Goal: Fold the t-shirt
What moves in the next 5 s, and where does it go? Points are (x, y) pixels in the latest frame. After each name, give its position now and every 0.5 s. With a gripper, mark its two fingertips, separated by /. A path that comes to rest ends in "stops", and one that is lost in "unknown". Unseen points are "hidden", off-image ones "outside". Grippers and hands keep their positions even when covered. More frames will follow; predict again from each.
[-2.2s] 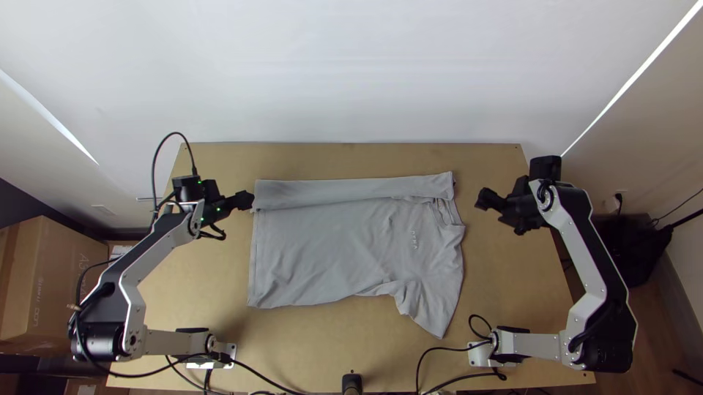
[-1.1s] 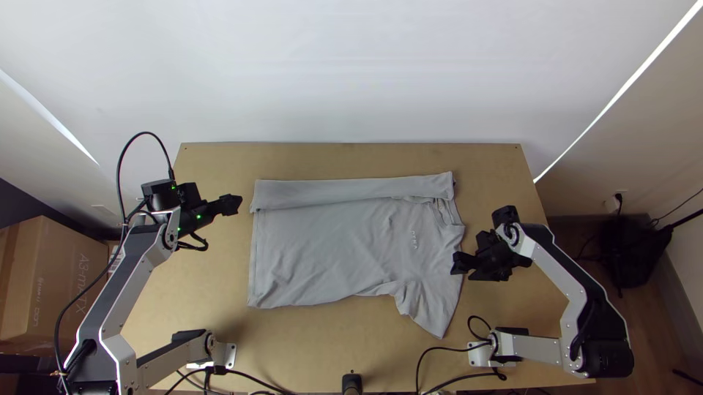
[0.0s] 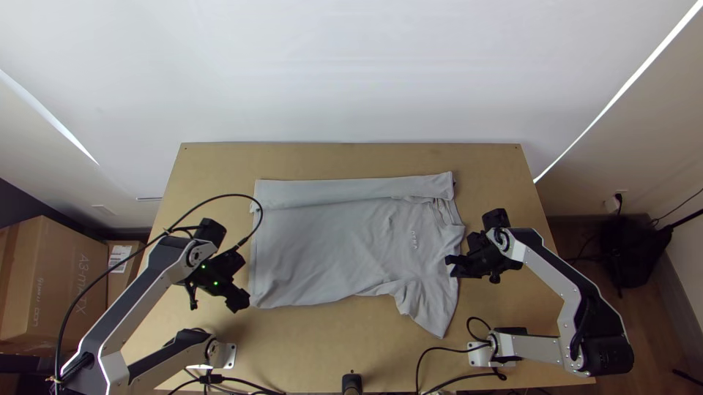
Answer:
grey t-shirt: (359, 242) (359, 242) (360, 241) (360, 237) (359, 226) (355, 210) stops
robot's left gripper: (231, 292)/(251, 310) (243, 296)/(260, 315) (250, 294)/(267, 311) (240, 278)/(259, 292) (250, 244)/(250, 244) (242, 201)/(263, 213) (248, 174)/(268, 183) (254, 177)/(273, 181) (242, 193)/(260, 192) (246, 201)/(263, 200) (264, 201)/(283, 203)
robot's right gripper: (438, 272)/(463, 276) (438, 272)/(463, 276) (444, 264)/(468, 272) (453, 257)/(476, 266) (448, 229)/(470, 238) (445, 195)/(467, 203) (438, 175)/(458, 184) (441, 170)/(460, 181) (456, 165)/(472, 180) (455, 171)/(467, 189) (458, 169)/(470, 186)

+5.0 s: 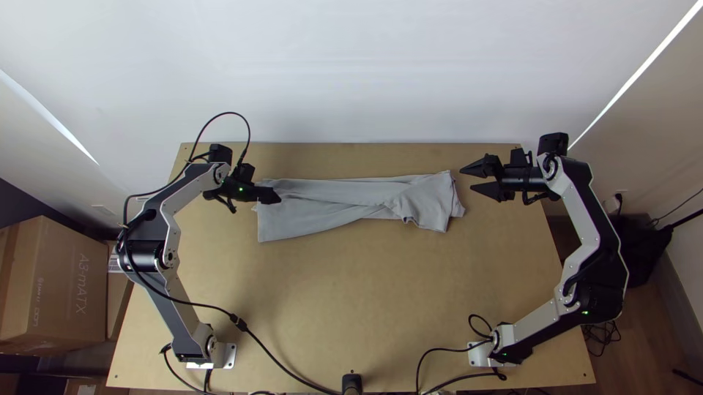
grey t-shirt: (354, 204) (339, 207) (290, 214) (295, 208) (322, 204) (333, 204) (340, 205) (340, 206) (341, 206) (341, 206) (349, 201)
robot's left gripper: (264, 201)/(283, 203) (252, 211)/(271, 209) (186, 226)/(204, 219) (228, 188)/(247, 188) (296, 174)/(317, 175) (341, 180)/(363, 184) (378, 184)/(400, 192) (359, 137)/(386, 146) (251, 91)/(283, 93) (160, 96)/(195, 91) (149, 103)/(185, 96)
robot's right gripper: (458, 169)/(470, 186) (458, 171)/(470, 189) (455, 178)/(467, 195) (452, 180)/(465, 197) (458, 179)/(470, 197) (456, 183)/(468, 201) (432, 199)/(446, 213) (396, 195)/(415, 202) (377, 186)/(396, 192) (356, 184)/(374, 189) (368, 178)/(385, 186)

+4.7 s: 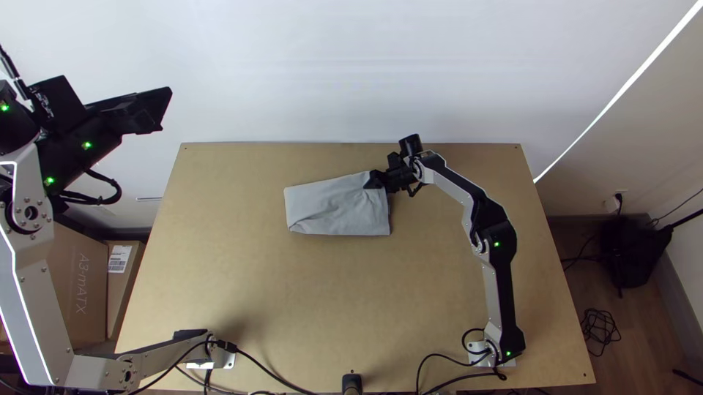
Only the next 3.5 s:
grey t-shirt: (341, 205) (381, 192) (454, 179) (491, 180) stops
robot's left gripper: (144, 96)/(181, 90) (151, 103)/(186, 96) (156, 101)/(191, 95) (168, 112)/(201, 105) (152, 106)/(189, 102) (114, 108)/(158, 103) (123, 174)/(166, 173) (167, 225)/(201, 225)
robot's right gripper: (356, 184)/(374, 190) (398, 169)/(414, 180) (490, 165)/(501, 183) (556, 170)/(569, 190) (652, 93)/(679, 114) outside (582, 159)/(640, 158) (507, 227)/(552, 223)

